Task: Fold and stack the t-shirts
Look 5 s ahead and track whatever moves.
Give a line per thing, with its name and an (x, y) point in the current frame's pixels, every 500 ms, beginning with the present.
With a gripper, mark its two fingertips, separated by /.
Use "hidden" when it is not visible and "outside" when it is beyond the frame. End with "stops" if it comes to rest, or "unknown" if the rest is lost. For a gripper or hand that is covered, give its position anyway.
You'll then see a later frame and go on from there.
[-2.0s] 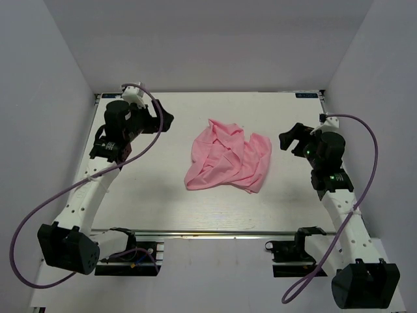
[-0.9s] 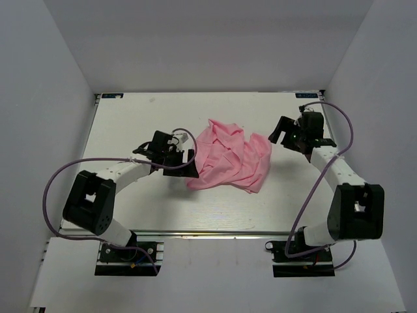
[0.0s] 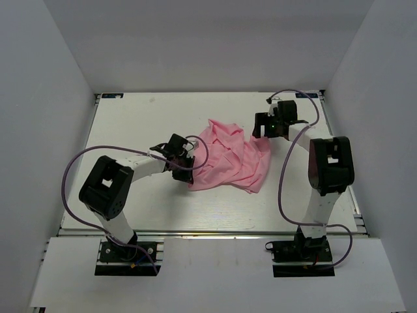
pink t-shirt: (229, 158) (229, 159) (229, 158) (238, 139) (241, 136) (249, 131) (248, 132) (243, 145) (238, 159) (235, 158) (234, 157)
robot's left gripper: (193, 182)/(193, 182) (191, 185)/(191, 185) (190, 175)/(190, 175) (186, 129)/(186, 129) (160, 104)/(160, 104) (141, 98)/(141, 98) (130, 95)/(130, 95) (146, 97)/(146, 97) (169, 127)/(169, 127) (171, 113)/(181, 112) (162, 115)/(182, 113)
robot's right gripper: (254, 134)/(270, 133) (254, 138)/(263, 137) (260, 133)/(260, 133) (281, 101)/(281, 101) (327, 87)/(327, 87) (362, 84)/(362, 84) (372, 84)/(372, 84) (341, 90)/(341, 90) (298, 117)/(298, 117) (294, 111)/(296, 111) (284, 113)/(304, 115)

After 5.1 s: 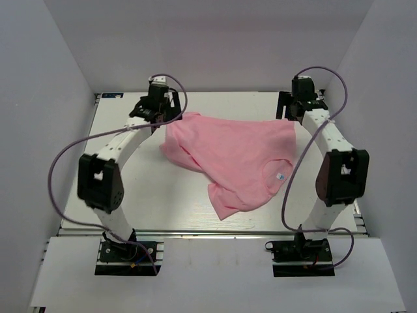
pink t-shirt: (233, 156) (233, 156) (233, 156) (233, 156) (233, 156) (234, 156) (235, 154) (236, 154) (236, 150) (231, 142) (226, 130)
robot's left gripper: (157, 117)/(177, 114) (142, 147)/(164, 141) (143, 160)/(164, 154) (144, 160)/(165, 154) (144, 161)/(165, 154) (148, 161)/(169, 155) (148, 156)/(164, 149) (153, 157)/(168, 151) (168, 150)/(168, 150) (148, 103)/(148, 103) (134, 91)/(134, 91)
robot's right gripper: (282, 116)/(302, 118) (233, 159)/(248, 152) (212, 209)/(224, 196) (214, 217)/(227, 205) (224, 211)/(224, 211) (227, 200)/(227, 200) (238, 187)/(238, 187) (240, 185)/(240, 185) (243, 182)/(243, 182) (279, 142)/(279, 142) (318, 103)/(318, 103)

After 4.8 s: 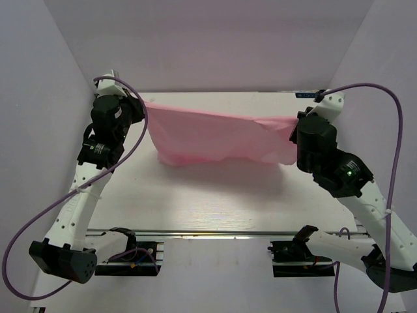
pink t-shirt: (224, 136) (229, 126) (236, 132) (229, 151) (222, 171) (233, 141) (235, 135) stops
robot's left gripper: (140, 100)/(140, 100) (122, 72)/(122, 72) (95, 68)/(95, 68) (100, 80)/(100, 80) (157, 115)/(157, 115) (169, 106)/(169, 106) (179, 97)/(179, 97) (173, 89)/(189, 85) (161, 109)/(180, 107) (163, 159)/(181, 158) (167, 158)/(186, 160)
robot's right gripper: (304, 120)/(304, 120) (340, 83)/(340, 83) (371, 79)/(371, 79) (358, 80)/(358, 80) (289, 96)/(289, 96) (289, 89)/(289, 89) (288, 83)/(288, 83) (277, 85)/(296, 84) (277, 107)/(298, 109) (266, 156)/(284, 159) (268, 157)/(287, 162)

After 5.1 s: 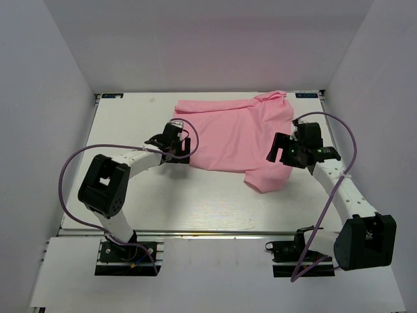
pink t-shirt: (235, 137) (234, 136) (233, 136) (233, 136) (233, 136) (235, 137) (236, 133) (233, 122) (231, 133) (223, 150) (220, 177)
robot's left gripper: (167, 158)/(186, 159) (170, 158)/(182, 158) (175, 158)/(179, 158) (177, 158)/(177, 158) (175, 161)/(175, 161) (166, 162)/(166, 162) (166, 150)/(166, 150) (160, 103)/(160, 103) (126, 64)/(126, 64) (111, 75)/(111, 75) (160, 106)/(160, 106)
robot's right gripper: (268, 157)/(287, 162) (269, 166)/(288, 170) (256, 187)/(274, 187) (249, 190)/(267, 186) (256, 185)/(256, 185) (277, 176)/(277, 176) (286, 163)/(286, 163) (303, 108)/(303, 108) (327, 86)/(327, 86) (344, 93)/(344, 93) (278, 100)/(278, 100)

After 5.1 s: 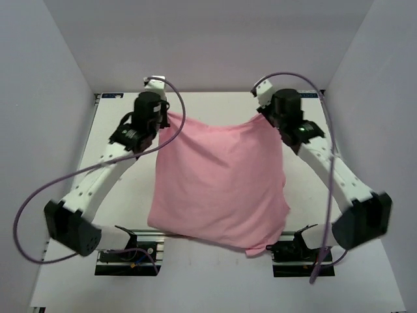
pink t-shirt: (220, 183) (222, 160) (222, 151) (222, 151) (222, 151) (217, 153) (211, 155) (211, 155) (214, 155) (234, 156) (235, 156)
robot's left gripper: (162, 112)/(162, 112) (164, 110)/(164, 110) (146, 98)/(164, 96) (163, 114)/(181, 114) (164, 145)/(182, 143) (153, 156)/(171, 153) (147, 162)/(166, 159) (147, 162)/(166, 159) (146, 162)/(165, 159) (146, 163)/(165, 160) (148, 154)/(167, 149)
robot's right gripper: (273, 108)/(273, 108) (272, 105)/(272, 105) (263, 94)/(280, 87) (263, 123)/(284, 121) (273, 150)/(291, 151) (278, 152)/(288, 154) (266, 147)/(275, 148) (269, 150)/(275, 151) (276, 148)/(276, 148) (292, 152)/(294, 153) (294, 140)/(314, 148)

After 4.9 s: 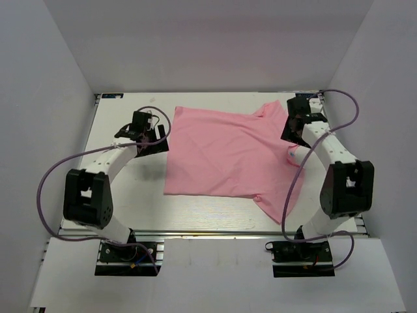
robot's left gripper: (146, 154)/(166, 150) (151, 187)/(171, 182) (162, 195)/(174, 192) (170, 190)/(170, 190) (166, 176)/(166, 176) (162, 166)/(162, 166) (161, 167)/(161, 167) (160, 166)/(160, 166) (158, 171)/(158, 171) (157, 178)/(157, 178) (165, 155)/(165, 155)
robot's right gripper: (292, 141)/(312, 147) (289, 175)/(310, 185) (282, 189)/(301, 199) (274, 199)/(293, 210) (271, 204)/(290, 215) (258, 212)/(276, 219) (256, 221)/(273, 224) (267, 219)/(267, 219) (271, 215)/(271, 215) (274, 224)/(274, 224) (268, 200)/(268, 200)

